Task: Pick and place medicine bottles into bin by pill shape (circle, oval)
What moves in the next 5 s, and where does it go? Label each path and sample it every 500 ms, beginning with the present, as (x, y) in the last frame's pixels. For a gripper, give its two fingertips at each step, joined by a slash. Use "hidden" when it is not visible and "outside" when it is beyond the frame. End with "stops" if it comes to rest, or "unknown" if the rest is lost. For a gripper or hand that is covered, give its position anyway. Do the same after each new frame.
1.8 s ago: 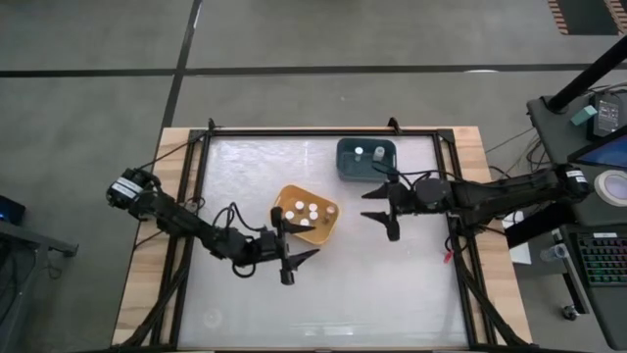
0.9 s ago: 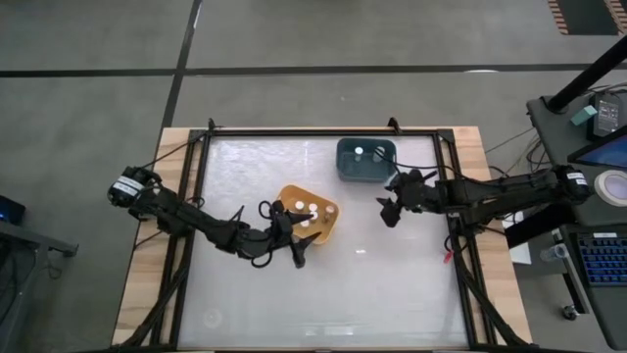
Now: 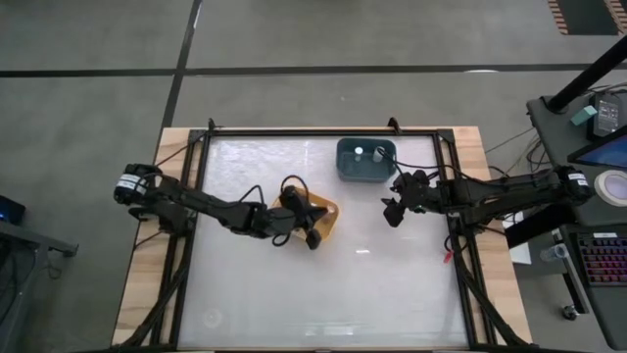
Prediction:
small bottle with greenish pills: (329, 214) hidden (329, 214) hidden hidden (326, 228) stops
robot's left gripper: (327, 210)/(327, 211) (334, 211)/(334, 211) (331, 206)/(331, 206) (332, 211)/(332, 211) (333, 214)/(333, 214) (325, 222)/(325, 222) (323, 225)/(323, 225) (323, 224)/(323, 224) (323, 225)/(323, 225) (326, 225)/(326, 225) (335, 234)/(336, 237)
robot's right gripper: (381, 200)/(389, 190) (381, 200)/(389, 190) (381, 199)/(389, 189) (381, 199)/(389, 189) (383, 199)/(392, 190) (397, 202)/(408, 195) (394, 206)/(405, 199) (397, 204)/(402, 201) (392, 212)/(395, 208) (367, 231)/(367, 224) (358, 232)/(359, 225)

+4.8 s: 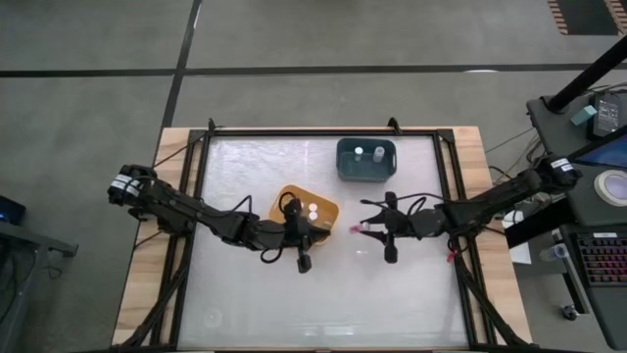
white-capped bottle with pink pills: (360, 228) (359, 230) (359, 230) (357, 228) (336, 221) (301, 208) (296, 188) (287, 172) (279, 155) (273, 142) (277, 139)
robot's left gripper: (330, 232)/(330, 232) (345, 230)/(348, 241) (357, 225)/(362, 238) (358, 230)/(360, 235) (339, 223)/(341, 228) (293, 209)/(294, 214) (291, 184)/(292, 190) (290, 171)/(290, 176) (283, 157)/(282, 162) (275, 138)/(275, 143) (281, 131)/(280, 136)
robot's right gripper: (360, 232)/(360, 224) (359, 235)/(358, 228) (358, 235)/(358, 228) (358, 235)/(358, 226) (355, 227)/(356, 213) (356, 166)/(361, 153) (362, 144)/(367, 132) (350, 135)/(355, 123) (328, 122)/(332, 110) (316, 115)/(320, 103) (316, 113)/(320, 100)

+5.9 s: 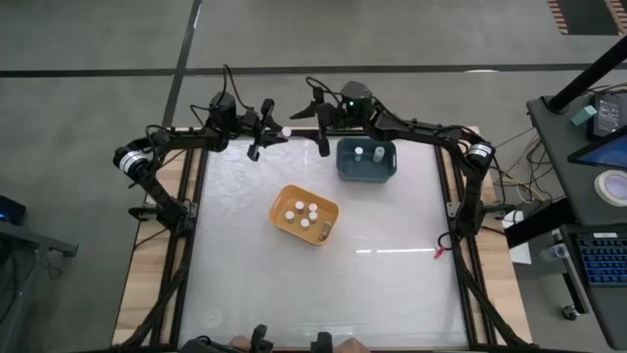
white-capped bottle with pink pills: (284, 133) (287, 134) (289, 134) (292, 134) (292, 157) (291, 179) (292, 199) (293, 210) stops
robot's left gripper: (289, 134)/(288, 139) (292, 134)/(291, 139) (294, 136)/(292, 140) (292, 131)/(289, 141) (284, 120)/(281, 134) (282, 118)/(279, 132) (279, 116)/(276, 131) (288, 141)/(282, 155) (284, 175)/(282, 189) (257, 201)/(256, 206) (245, 206)/(245, 206)
robot's right gripper: (293, 132)/(292, 118) (288, 137)/(287, 123) (287, 136)/(286, 129) (289, 137)/(288, 130) (289, 170)/(287, 164) (284, 192)/(283, 186) (285, 195)/(283, 185) (297, 198)/(293, 187) (323, 203)/(320, 191) (362, 206)/(358, 193) (386, 211)/(383, 198)

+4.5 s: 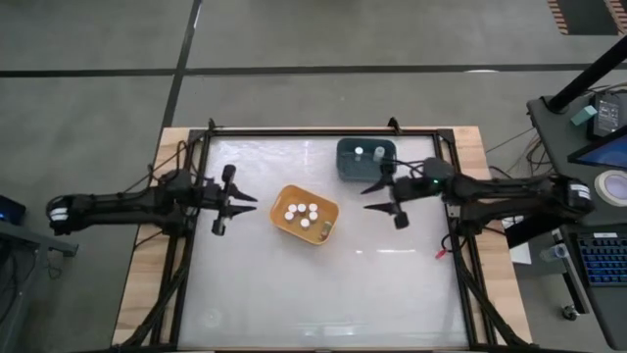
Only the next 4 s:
robot's left gripper: (257, 201)/(256, 206) (245, 206)/(245, 206) stops
robot's right gripper: (362, 206)/(358, 193) (386, 211)/(383, 198) (396, 214)/(393, 202) (406, 218)/(403, 206) (403, 219)/(401, 212) stops

